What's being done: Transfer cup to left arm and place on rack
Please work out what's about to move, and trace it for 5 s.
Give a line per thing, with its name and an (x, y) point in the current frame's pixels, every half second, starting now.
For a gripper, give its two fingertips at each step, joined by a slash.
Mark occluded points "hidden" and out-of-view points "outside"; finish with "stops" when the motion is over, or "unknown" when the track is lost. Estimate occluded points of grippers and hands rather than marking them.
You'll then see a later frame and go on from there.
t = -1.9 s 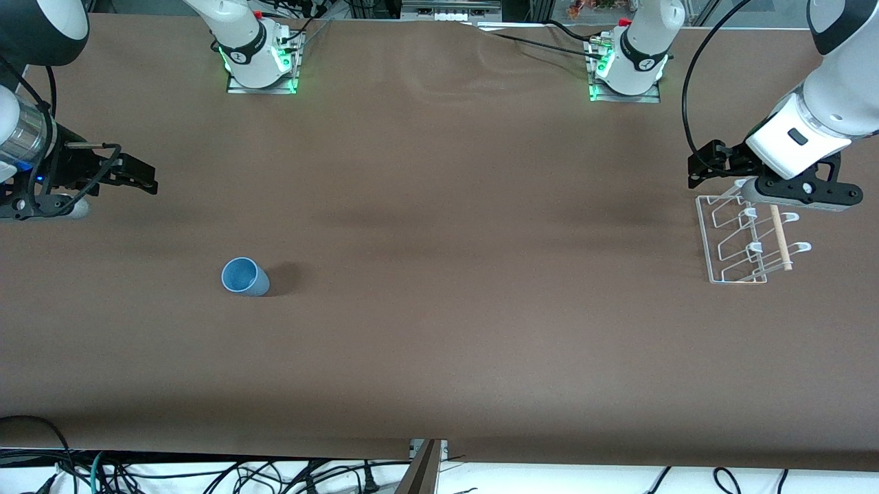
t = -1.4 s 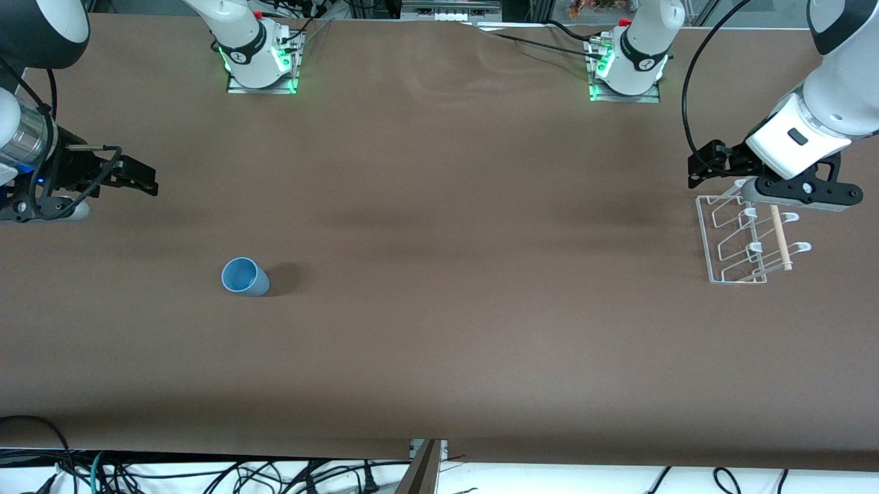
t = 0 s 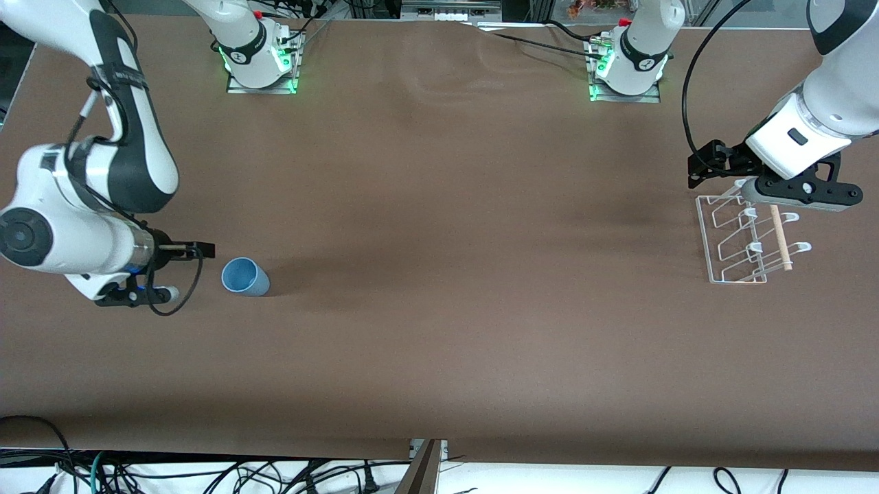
blue plastic cup: (246, 277) (246, 277) (246, 277) (246, 277) (289, 275) (333, 273) (386, 265) (456, 248) (517, 230) (536, 218) (538, 218)
robot's left gripper: (691, 183)/(744, 190) (690, 183)/(744, 190) (690, 183)/(744, 190) (690, 183)/(744, 190) (690, 183)/(744, 190) (690, 183)/(744, 190) (677, 180)/(728, 188) (648, 185)/(693, 204) (626, 182)/(660, 215) (588, 191)/(608, 235) (572, 200)/(583, 248)
robot's right gripper: (168, 255)/(210, 254) (190, 273)/(229, 271) (199, 272)/(236, 270) (216, 272)/(234, 271) (232, 274)/(234, 274) (288, 278)/(290, 279) (376, 256)/(378, 257) (455, 243)/(457, 243) (501, 221)/(503, 222) (520, 207)/(521, 208) (521, 206)/(523, 207)

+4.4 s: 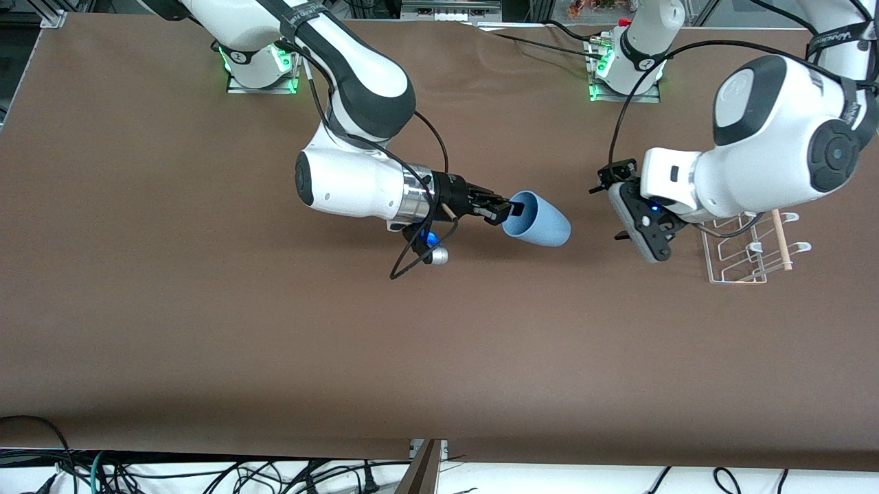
blue plastic cup: (536, 218) (538, 218) (538, 218) (538, 218) (538, 217) (538, 213) (544, 212) (596, 225) (655, 232) (690, 227) (725, 223)
robot's left gripper: (594, 191)/(618, 233) (574, 196)/(586, 244) (559, 207)/(567, 256) (551, 199)/(555, 248) (545, 196)/(544, 242) (544, 202)/(542, 240) (548, 200)/(546, 237) (606, 211)/(607, 247) (669, 212)/(677, 247) (700, 202)/(714, 235) (716, 198)/(734, 230)
robot's right gripper: (518, 209)/(520, 210) (521, 206)/(523, 207) (520, 207)/(522, 208) (521, 207)/(523, 208) (522, 205)/(523, 206) (522, 203)/(524, 204) (502, 205)/(522, 222) (437, 219)/(462, 240) (290, 248)/(323, 256) (171, 255)/(218, 258) (112, 228)/(166, 229)

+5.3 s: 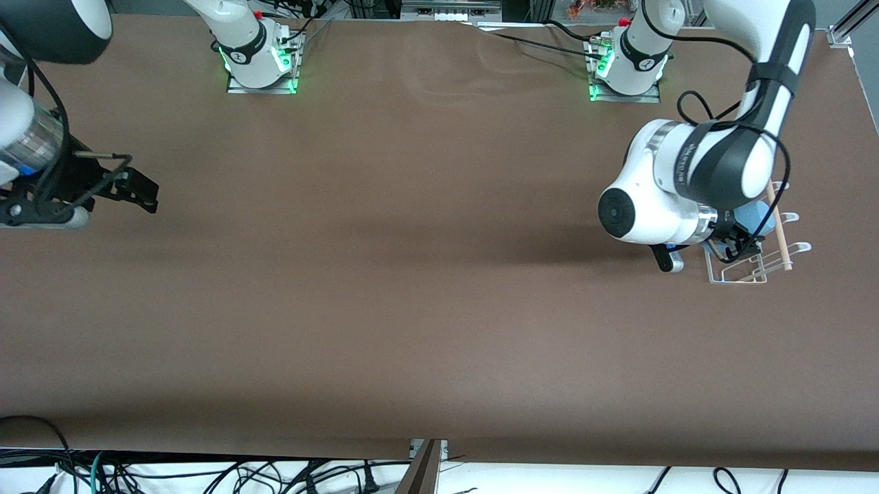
blue plastic cup: (750, 220) (769, 213) (779, 201) (775, 196) (771, 195) (764, 196) (736, 216) (729, 221) hidden hidden (729, 221)
robot's left gripper: (742, 206)/(760, 238) (765, 202)/(782, 231) (775, 189)/(793, 215) (772, 185)/(789, 209) (770, 184)/(786, 208) (763, 185)/(777, 209) (758, 183)/(776, 214) (762, 185)/(788, 213) (722, 182)/(767, 196) (681, 194)/(727, 195) (688, 201)/(740, 203)

